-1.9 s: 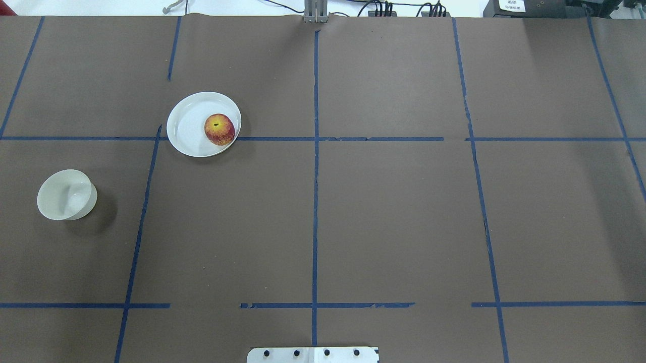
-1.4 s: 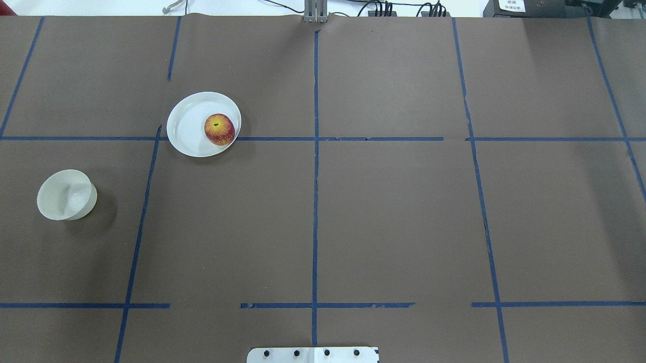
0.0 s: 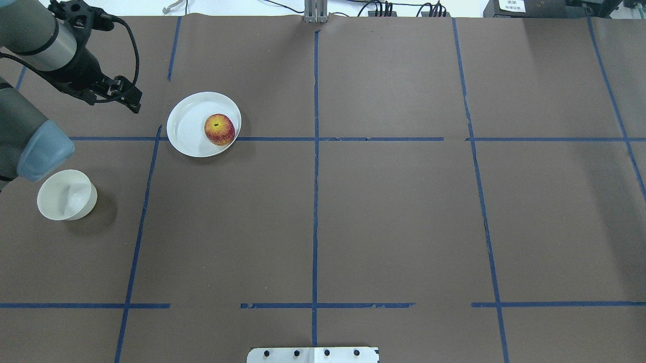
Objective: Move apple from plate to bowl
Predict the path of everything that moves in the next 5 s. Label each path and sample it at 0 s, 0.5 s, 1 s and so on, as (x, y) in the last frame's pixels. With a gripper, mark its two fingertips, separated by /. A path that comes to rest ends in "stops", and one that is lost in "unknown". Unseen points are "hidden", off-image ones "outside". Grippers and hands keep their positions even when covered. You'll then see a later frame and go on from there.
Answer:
red-yellow apple: (219, 129) (219, 129) (219, 129) (219, 129) (219, 129) (219, 129) (216, 130) (187, 124) (158, 119) (104, 151) (72, 172)
robot's left gripper: (99, 102)/(140, 110) (153, 121)/(191, 123) (187, 121)/(224, 120) (197, 127)/(232, 126) (199, 128)/(234, 127) (200, 128)/(234, 126) (206, 130)/(232, 129) (198, 113)/(224, 113) (150, 111)/(179, 112) (86, 149)/(115, 151) (57, 171)/(86, 172)

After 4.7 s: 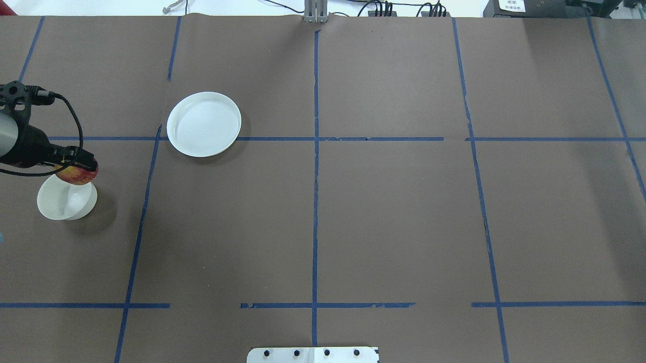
red-yellow apple: (77, 168) (67, 176) (57, 183) (54, 188) (56, 190) (61, 195) (65, 199) stops
robot's left gripper: (66, 164)/(95, 166) (52, 175)/(81, 176) (48, 180)/(76, 182) (42, 185)/(71, 187) (44, 188)/(73, 190) (43, 193)/(79, 196) (42, 182)/(78, 187) outside/(34, 143) outside outside outside

